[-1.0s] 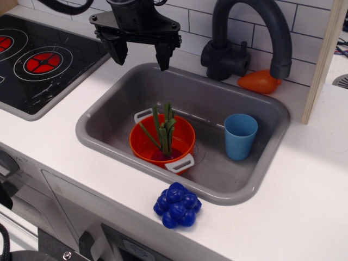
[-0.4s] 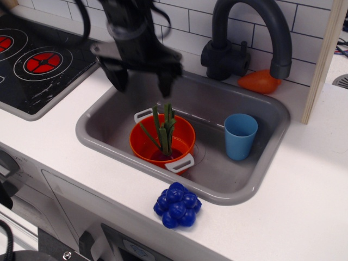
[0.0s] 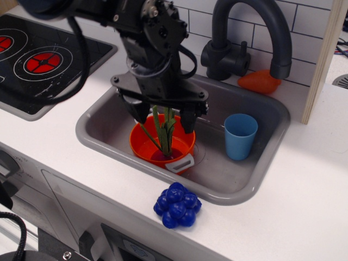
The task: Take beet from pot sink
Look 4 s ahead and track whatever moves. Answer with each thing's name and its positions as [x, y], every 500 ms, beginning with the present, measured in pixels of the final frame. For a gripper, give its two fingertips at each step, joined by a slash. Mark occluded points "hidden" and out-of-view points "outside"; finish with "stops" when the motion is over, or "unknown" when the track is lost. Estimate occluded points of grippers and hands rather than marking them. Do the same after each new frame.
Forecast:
purple beet with green stalks: [164, 145] [164, 145] [164, 146] [162, 126] [159, 74] [194, 84] [203, 100] [202, 113] [201, 121]
black robot gripper: [141, 123]/[189, 133] [141, 131]/[186, 139] [146, 141]/[173, 145] [153, 115]/[165, 117] [152, 59]/[164, 60] [187, 70]/[199, 71] [198, 89]/[210, 91] [189, 94]/[214, 95] [175, 89]/[220, 88]

